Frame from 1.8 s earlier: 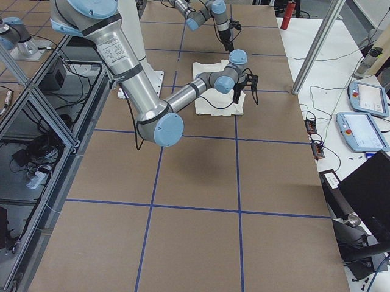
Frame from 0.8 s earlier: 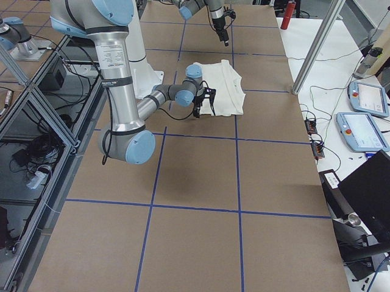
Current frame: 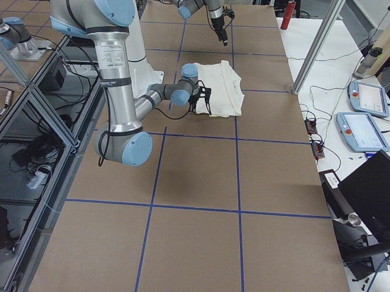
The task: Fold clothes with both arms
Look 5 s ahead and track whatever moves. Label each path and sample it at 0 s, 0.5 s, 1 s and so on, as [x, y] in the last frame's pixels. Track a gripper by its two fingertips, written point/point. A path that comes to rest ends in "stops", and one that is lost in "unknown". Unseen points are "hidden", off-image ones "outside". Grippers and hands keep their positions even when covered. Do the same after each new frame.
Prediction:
white shirt: [217, 89] [208, 94] [199, 98] [192, 101] [192, 101] [192, 101] [192, 101] [192, 101] [193, 99] [199, 95] [211, 90]
robot's left gripper: [221, 42]/[225, 47] [219, 43]/[223, 48] [215, 46]/[218, 51] [197, 58]/[201, 64] [189, 67]/[195, 73] [190, 68]/[195, 74] [188, 69]/[193, 75] [187, 72]/[189, 75] [189, 69]/[189, 69] [211, 66]/[211, 67] [241, 66]/[241, 66]
robot's right gripper: [195, 112]/[195, 112] [170, 112]/[170, 113] [154, 109]/[153, 111] [171, 88]/[168, 100] [185, 76]/[181, 90] [187, 76]/[183, 89] stops

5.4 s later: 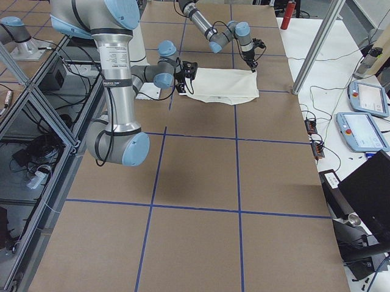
robot's left gripper: [252, 72]/[252, 72] [253, 72]/[253, 72] [253, 66]/[255, 69] [240, 49]/[243, 54] [221, 41]/[222, 44] [218, 43]/[219, 47] [218, 44]/[219, 47] [218, 44]/[219, 47] [216, 45]/[218, 48] stops
robot's right gripper: [188, 79]/[185, 92] [189, 79]/[185, 93] [190, 82]/[187, 95] [195, 83]/[193, 94] [197, 83]/[198, 92] [194, 86]/[195, 94] [192, 91]/[193, 98] [192, 92]/[193, 99] [192, 94]/[194, 100] [193, 96]/[196, 102] [200, 100]/[202, 106]

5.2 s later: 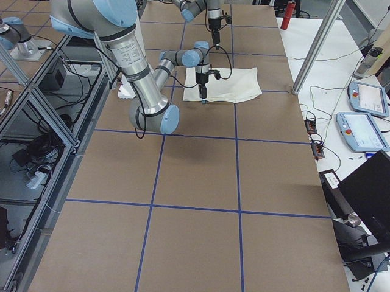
robot's left gripper: [215, 48]/[217, 51] [215, 48]/[217, 51] [215, 48]/[217, 51] [215, 48]/[217, 51] [215, 48]/[217, 51] [215, 48]/[217, 51] [213, 50]/[216, 53] [203, 58]/[207, 62] [191, 64]/[197, 69] [188, 65]/[194, 70] [187, 66]/[192, 71]
robot's right gripper: [204, 95]/[206, 101] [215, 87]/[218, 94] [226, 92]/[230, 98] [230, 95]/[234, 101] [236, 100]/[240, 106] [242, 100]/[247, 106] [234, 86]/[238, 95] [219, 82]/[220, 92] [211, 77]/[210, 89] stops

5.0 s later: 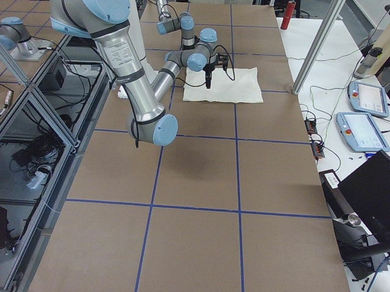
robot's left gripper: [187, 66]/[192, 71] [186, 68]/[190, 71] [187, 69]/[189, 71] [187, 67]/[187, 67] stops
robot's right gripper: [209, 77]/[208, 88] [209, 77]/[209, 89] [209, 78]/[208, 89] [209, 78]/[208, 90] [199, 78]/[197, 89] [188, 82]/[183, 92] [189, 90]/[184, 99] [191, 91]/[185, 101] stops

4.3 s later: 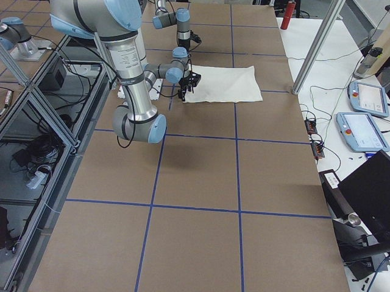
white shirt: [222, 84] [222, 84] [223, 84] [224, 83] [219, 83] [214, 83] [210, 83] [216, 83] [222, 83] [228, 83] [228, 83]
robot's left gripper: [185, 67]/[185, 67] [185, 67]/[185, 67] [185, 67]/[185, 67] [185, 67]/[185, 67] [183, 64]/[183, 65] [168, 62]/[168, 62] [174, 58]/[175, 59] [201, 53]/[201, 53] [225, 60]/[225, 60] [233, 56]/[235, 58] [236, 50]/[240, 54]
robot's right gripper: [189, 92]/[184, 101] [189, 94]/[185, 101] [188, 95]/[187, 98] [189, 91]/[189, 91] [185, 87]/[185, 87] [174, 85]/[174, 85] [188, 80]/[188, 81] [216, 80]/[215, 80] [233, 85]/[233, 85] [243, 81]/[240, 87] [248, 75]/[244, 86]

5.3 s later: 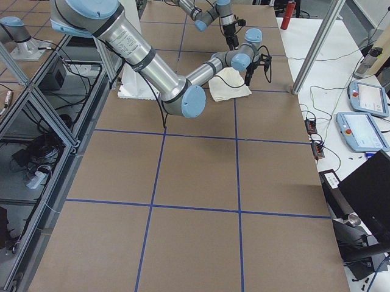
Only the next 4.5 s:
white shirt: [228, 83] [228, 83] [228, 83] [225, 83] [223, 82] [221, 81] stops
robot's left gripper: [230, 53]/[235, 55] [222, 63]/[227, 63] [218, 70]/[222, 70] [210, 71]/[214, 71] [200, 75]/[203, 76] [193, 74]/[195, 74] [193, 62]/[194, 62] [215, 39]/[215, 43] [232, 8]/[231, 14] outside
robot's right gripper: [252, 74]/[248, 86] [255, 75]/[253, 86] [256, 75]/[253, 87] [256, 76]/[254, 88] [257, 75]/[254, 87] [256, 75]/[254, 86] [253, 78]/[251, 90] [245, 97]/[245, 110] [235, 129]/[238, 145] [221, 164]/[226, 183]

